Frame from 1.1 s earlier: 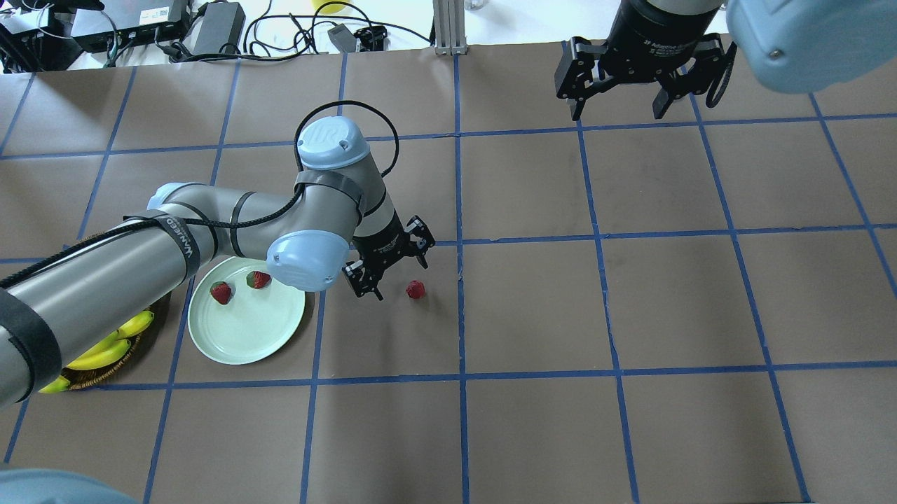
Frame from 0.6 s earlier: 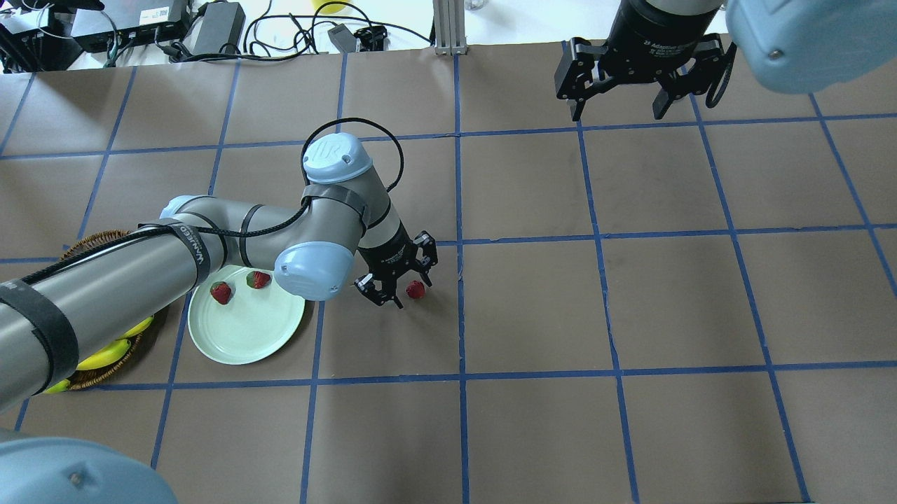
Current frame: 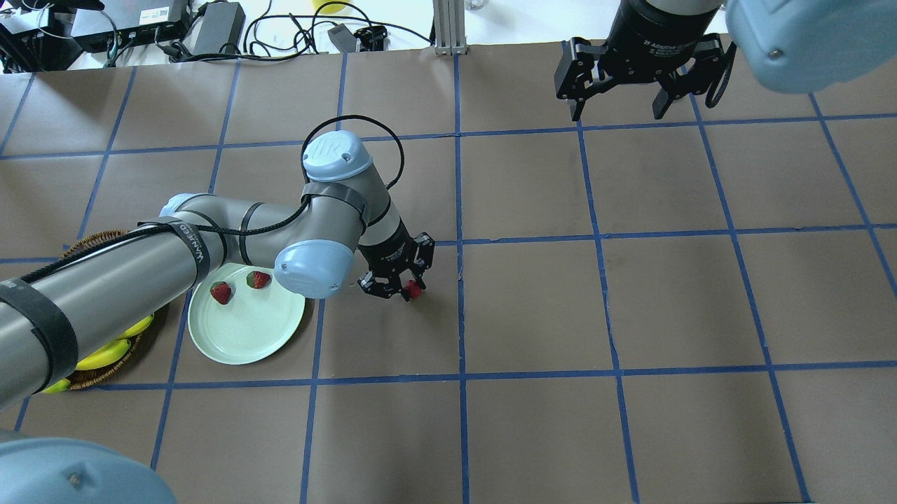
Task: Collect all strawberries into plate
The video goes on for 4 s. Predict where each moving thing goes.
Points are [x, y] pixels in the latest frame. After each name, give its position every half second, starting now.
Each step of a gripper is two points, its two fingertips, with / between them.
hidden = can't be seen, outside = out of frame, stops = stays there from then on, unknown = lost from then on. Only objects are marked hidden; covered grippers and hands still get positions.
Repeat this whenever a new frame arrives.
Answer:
red strawberry: [413, 290] [367, 244] [311, 259] [272, 288] [266, 312] [260, 336] stops
robot's left gripper: [407, 290]/[420, 279] [366, 248]/[382, 240] [296, 269]/[314, 264] [251, 287]/[268, 283] [225, 286]/[267, 277] [208, 205]/[267, 189] [182, 144]/[252, 130] [201, 164]/[273, 156] [200, 172]/[274, 166]

